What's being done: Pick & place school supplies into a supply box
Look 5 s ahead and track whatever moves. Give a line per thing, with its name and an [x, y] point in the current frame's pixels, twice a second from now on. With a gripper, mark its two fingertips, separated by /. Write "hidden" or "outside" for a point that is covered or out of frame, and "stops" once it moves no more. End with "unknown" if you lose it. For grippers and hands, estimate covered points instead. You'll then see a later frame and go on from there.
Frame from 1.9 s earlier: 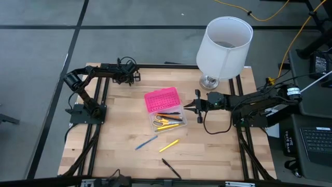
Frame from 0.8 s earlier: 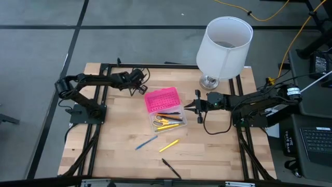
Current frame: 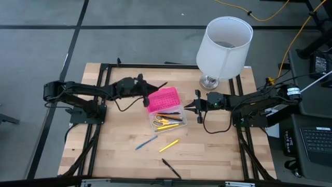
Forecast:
dark gray pen: [158, 88] [157, 105] [162, 117] [170, 120] [170, 121] [169, 122] [168, 124] stops
robot's left gripper: [158, 89]/[158, 89] [159, 106]/[159, 106] [160, 116]/[160, 117] [170, 122]/[170, 122] [167, 122]/[167, 123] [166, 120]/[166, 122] [166, 121]/[166, 123] [162, 122]/[162, 122] [159, 125]/[159, 126] [159, 125]/[159, 125] [158, 128]/[158, 129]
robot's right gripper: [184, 109]/[184, 107] [184, 109]/[184, 107] [184, 109]/[184, 107] [184, 109]/[184, 107] [184, 109]/[184, 107] [184, 109]/[184, 107] [184, 109]/[184, 107] [184, 112]/[184, 110] [184, 112]/[184, 111] [186, 121]/[186, 121] [185, 135]/[185, 135]

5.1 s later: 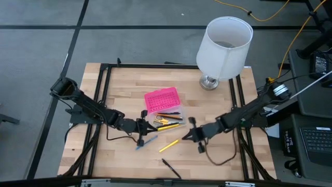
yellow marker: [169, 145] [169, 145] [169, 145] [169, 145] [169, 145] [169, 145] [169, 145] [170, 145] [175, 143] [177, 135] [173, 123]
robot's left gripper: [158, 130]/[158, 130] [149, 130]/[149, 130] [145, 129]/[145, 129] stops
robot's right gripper: [182, 139]/[182, 139] [174, 145]/[174, 145] [171, 148]/[171, 146] [170, 146]/[169, 141] [170, 148]/[169, 143] [171, 147]/[170, 142] [171, 147]/[170, 143] [172, 146]/[172, 145] [177, 144]/[176, 142] [179, 137]/[179, 136] [177, 124]/[177, 123]

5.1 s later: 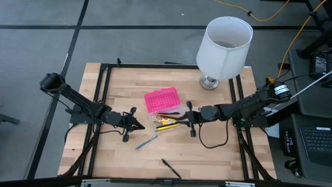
robot's left gripper: [145, 128]/[145, 129] [145, 128]/[145, 128] [145, 127]/[145, 128] [145, 127]/[145, 128] [145, 127]/[145, 128] [145, 127]/[145, 128] [145, 128]/[145, 128] [145, 127]/[145, 128] [144, 126]/[144, 127] [145, 133]/[145, 133] [143, 141]/[143, 141]
robot's right gripper: [176, 122]/[176, 121] [174, 124]/[173, 122] [173, 118]/[173, 116] [170, 116]/[170, 115] [170, 121]/[170, 120] [170, 122]/[170, 120] [173, 123]/[172, 119] [177, 119]/[177, 118] [180, 118]/[180, 118] [180, 114]/[180, 113] [180, 114]/[180, 113]

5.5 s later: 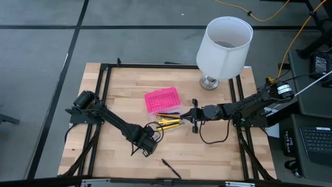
blue pen: [146, 142] [146, 142] [146, 142] [146, 142] [146, 142] [146, 142] [149, 146] [153, 150] [157, 150] [161, 147] [165, 136]
robot's left gripper: [143, 142]/[143, 142] [146, 140]/[147, 143] [147, 138]/[149, 142] [147, 139]/[149, 143] [145, 140]/[147, 143] [145, 141]/[146, 143] [145, 144]/[145, 144] [149, 147]/[149, 147] [159, 149]/[159, 149] [162, 146]/[162, 146] [169, 135]/[169, 135]
robot's right gripper: [180, 117]/[180, 116] [181, 120]/[181, 119] [182, 122]/[182, 122] [182, 122]/[182, 122] [182, 123]/[182, 122] [182, 123]/[182, 122] [182, 123]/[182, 122] [182, 128]/[182, 127] [184, 135]/[184, 135] stops

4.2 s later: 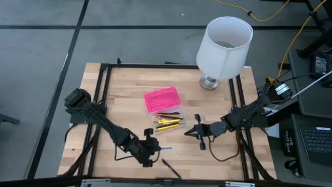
blue pen: [158, 149] [163, 145] [166, 130] [168, 114] [168, 114] [168, 114] [167, 120] stops
robot's left gripper: [160, 148]/[160, 149] [165, 145]/[165, 145] [170, 128]/[170, 129] [166, 118]/[166, 118] [166, 118]/[166, 118] [166, 116]/[166, 118] [159, 116]/[159, 116] [145, 135]/[145, 135] [142, 137]/[142, 137] stops
robot's right gripper: [185, 135]/[184, 134] [185, 135]/[185, 135] [185, 134]/[185, 133] [185, 134]/[185, 133] [184, 130]/[184, 129] [184, 129]/[184, 129] [184, 129]/[184, 129] [184, 129]/[184, 129] [181, 132]/[181, 132] [183, 151]/[183, 150] [179, 163]/[179, 163]

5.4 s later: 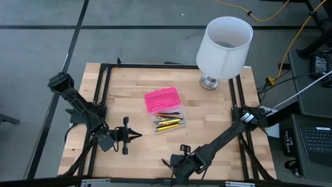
black pen: [171, 169] [171, 169] [171, 169] [171, 169] [172, 168] [173, 167] [174, 166] [176, 163] [178, 161] [181, 156] [184, 151]
robot's right gripper: [177, 167]/[177, 165] [173, 171]/[174, 166] [174, 170]/[174, 164] [172, 171]/[173, 165] [171, 170]/[173, 165] [172, 170]/[173, 165] [174, 167]/[175, 162] [178, 160]/[179, 155] [178, 159]/[178, 157] [180, 157]/[180, 156] [185, 147]/[185, 146]

